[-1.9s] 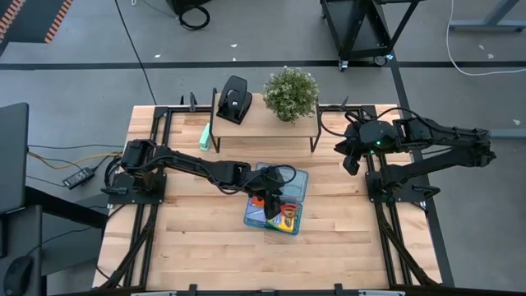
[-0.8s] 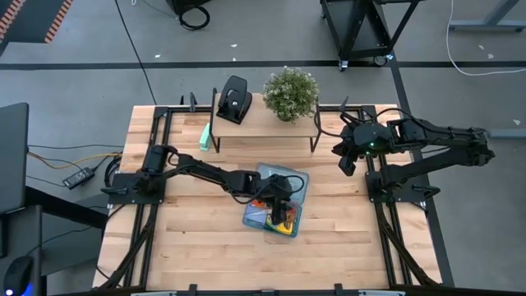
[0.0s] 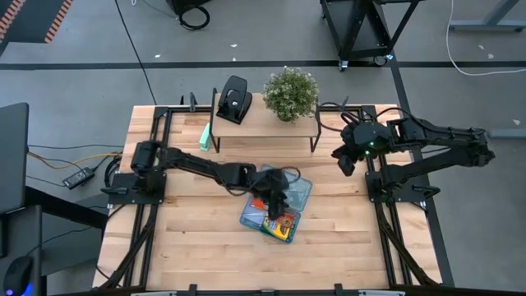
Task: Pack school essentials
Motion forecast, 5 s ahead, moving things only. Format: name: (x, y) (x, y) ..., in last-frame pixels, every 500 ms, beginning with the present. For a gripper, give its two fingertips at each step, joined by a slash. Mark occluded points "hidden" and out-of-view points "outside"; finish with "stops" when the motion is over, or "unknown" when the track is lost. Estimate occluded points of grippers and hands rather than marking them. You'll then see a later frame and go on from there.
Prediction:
robot's left gripper: (287, 200)/(289, 208) (276, 193)/(280, 199) (259, 214)/(264, 220) (255, 213)/(257, 221) (250, 209)/(252, 218) (244, 213)/(248, 221) (252, 204)/(257, 212) (250, 204)/(255, 211) (234, 209)/(239, 216) (236, 222)/(240, 231) (243, 222)/(246, 231)
robot's right gripper: (331, 155)/(333, 152) (321, 183)/(323, 179) (313, 185)/(315, 180) (298, 187)/(301, 182) (294, 186)/(297, 181) (293, 194)/(296, 189) (293, 197)/(294, 193) (311, 176)/(315, 172) (313, 171)/(319, 168) (309, 178)/(315, 175) (296, 183)/(301, 180)

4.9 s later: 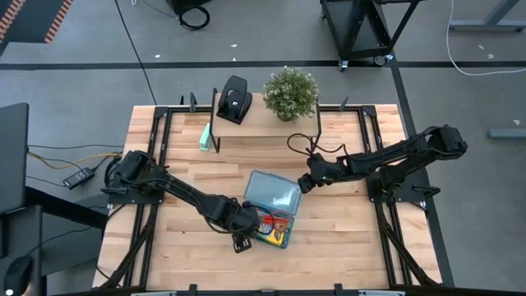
blue plastic pencil case: (270, 209) (265, 213) (265, 213) (265, 212) (263, 214) (267, 212) (277, 210) stops
robot's left gripper: (242, 223)/(245, 232) (246, 217)/(249, 225) (236, 241)/(236, 250) (236, 243)/(236, 250) (242, 243)/(242, 247) (247, 238)/(247, 240) (257, 224)/(258, 226) (268, 216)/(268, 218) (249, 216)/(249, 216) (276, 182)/(276, 183) (279, 187)/(279, 188)
robot's right gripper: (298, 182)/(304, 179) (294, 183)/(298, 180) (307, 179)/(312, 176) (300, 179)/(305, 176) (292, 186)/(297, 183) (285, 189)/(288, 186) (287, 198)/(290, 195) (290, 198)/(294, 194) (287, 197)/(290, 193) stops

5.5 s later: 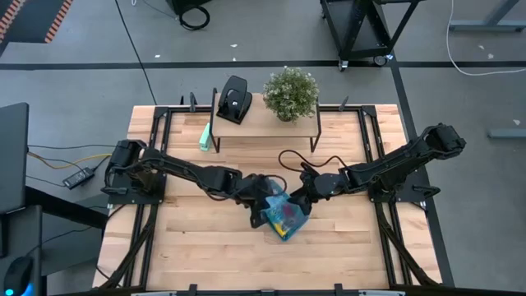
robot's left gripper: (269, 206)/(269, 207) (268, 217)/(268, 218) (271, 212)/(272, 213) (273, 189)/(273, 190) (270, 201)/(270, 202) (265, 204)/(265, 204) (266, 201)/(266, 201) (258, 211)/(259, 212) (257, 217)/(257, 219) (258, 214)/(258, 214) (264, 210)/(264, 211)
robot's right gripper: (287, 200)/(290, 195) (285, 207)/(287, 202) (289, 213)/(290, 208) (303, 208)/(305, 203) (293, 218)/(294, 212) (287, 219)/(288, 219) (287, 220)/(287, 220) (290, 217)/(290, 217) (284, 199)/(284, 199) (294, 197)/(294, 197) (304, 204)/(305, 203)

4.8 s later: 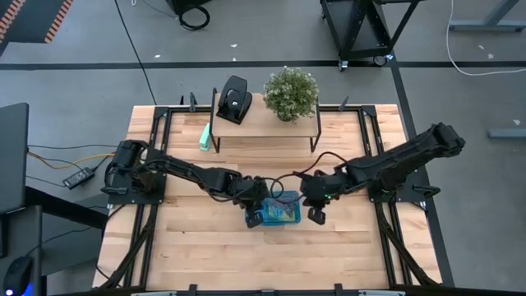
blue plastic pencil case: (273, 209) (273, 209) (272, 208) (271, 207) (264, 199) (257, 191) (251, 185) (244, 181) (244, 180) stops
robot's left gripper: (262, 209)/(262, 209) (265, 210)/(265, 210) (276, 208)/(276, 208) (279, 210)/(279, 211) (270, 203)/(270, 204) (260, 197)/(260, 197) (253, 187)/(253, 187) (252, 186)/(252, 186) (235, 191)/(235, 192) (238, 188)/(238, 189) (236, 184)/(236, 185)
robot's right gripper: (303, 204)/(303, 204) (307, 199)/(308, 199) (316, 192)/(316, 191) stops

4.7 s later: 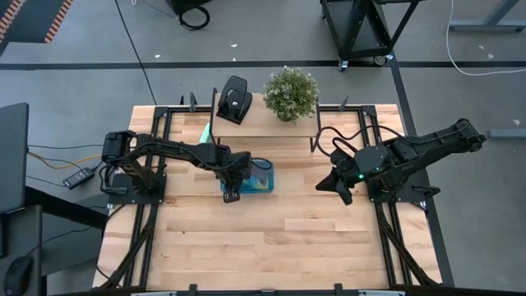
robot's left gripper: (236, 186)/(236, 186) (238, 185)/(238, 186) (235, 185)/(235, 185) (222, 180)/(222, 180) (216, 175)/(216, 175) (213, 170)/(213, 170) (213, 180)/(213, 180) stops
robot's right gripper: (316, 189)/(316, 188) (316, 188)/(316, 188) (318, 175)/(318, 175) (329, 165)/(329, 165) (334, 165)/(334, 165) (327, 166)/(327, 166) (327, 176)/(327, 176) stops

